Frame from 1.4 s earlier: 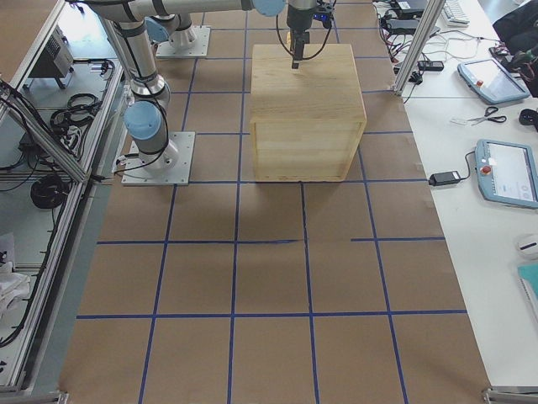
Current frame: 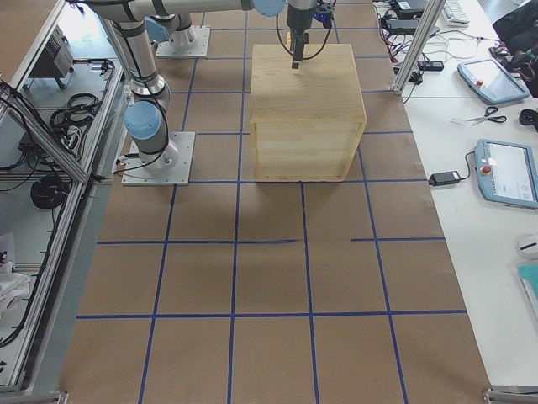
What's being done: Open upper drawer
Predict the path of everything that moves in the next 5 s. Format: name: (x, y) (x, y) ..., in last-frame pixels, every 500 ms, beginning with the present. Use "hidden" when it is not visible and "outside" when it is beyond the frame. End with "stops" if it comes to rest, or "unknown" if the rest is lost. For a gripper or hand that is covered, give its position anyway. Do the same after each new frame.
wooden upper drawer: hidden hidden (304, 75) (304, 72) (303, 68) (303, 65) (303, 63) (303, 61) stops

